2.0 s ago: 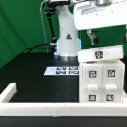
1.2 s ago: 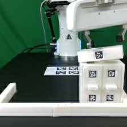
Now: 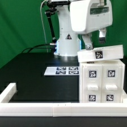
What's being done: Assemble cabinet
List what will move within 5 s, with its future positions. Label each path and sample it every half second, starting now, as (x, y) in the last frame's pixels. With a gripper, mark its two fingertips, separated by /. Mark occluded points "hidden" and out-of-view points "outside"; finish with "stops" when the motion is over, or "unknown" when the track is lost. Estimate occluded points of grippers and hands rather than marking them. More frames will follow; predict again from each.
gripper: (91, 49)/(101, 44) (102, 59)/(111, 54) (100, 58)/(110, 52) (96, 55)/(106, 51) (96, 55)/(105, 51) (93, 54)/(109, 52) (91, 55)/(111, 53) (91, 54)/(110, 53) (93, 53)/(107, 53) (97, 53)/(103, 54) (101, 52)/(96, 55)

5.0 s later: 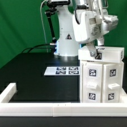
gripper: (101, 52)/(96, 55) (103, 48)/(95, 53) (107, 43)/(100, 47) (101, 42)/(114, 42) (96, 43)/(119, 40) (91, 45)/(120, 40) (93, 47)/(117, 42) (97, 49)/(113, 45) (95, 55)/(109, 49) (95, 54)/(106, 50) (91, 54)/(108, 50)

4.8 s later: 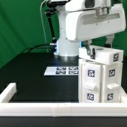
gripper: (92, 54)/(106, 50) (91, 54)/(110, 51) (91, 53)/(111, 52) (93, 52)/(109, 52) (97, 51)/(106, 53) (101, 51)/(102, 53) (104, 50)/(99, 54) (107, 47)/(100, 51) (108, 45)/(102, 48) (102, 43)/(116, 44) (98, 45)/(120, 43)

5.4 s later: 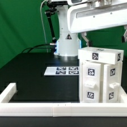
white cabinet top block: (101, 55) (101, 55) (101, 55) (101, 55) (102, 55) (103, 55) (99, 55) (101, 55) (102, 55) (100, 55) (98, 55)
white cabinet body: (100, 81) (100, 81) (100, 81) (100, 81) (100, 81) (101, 81) (101, 81) (101, 81) (101, 81) (99, 80) (97, 80)
white cabinet door with handle: (91, 83) (91, 83) (91, 83) (91, 83) (91, 83) (91, 83) (92, 83) (92, 83) (92, 83) (88, 82) (84, 82)
white cabinet door with handle: (111, 83) (111, 83) (111, 83) (111, 83) (111, 83) (113, 83) (113, 84) (113, 83) (113, 83) (111, 84) (109, 85)
gripper: (92, 46)/(121, 42) (92, 47)/(118, 42) (94, 51)/(113, 46) (92, 57)/(110, 51) (94, 56)/(108, 52) (92, 55)/(111, 52) (91, 54)/(109, 53) (93, 53)/(108, 54) (98, 52)/(105, 54) (101, 52)/(101, 54) (101, 51)/(96, 54)

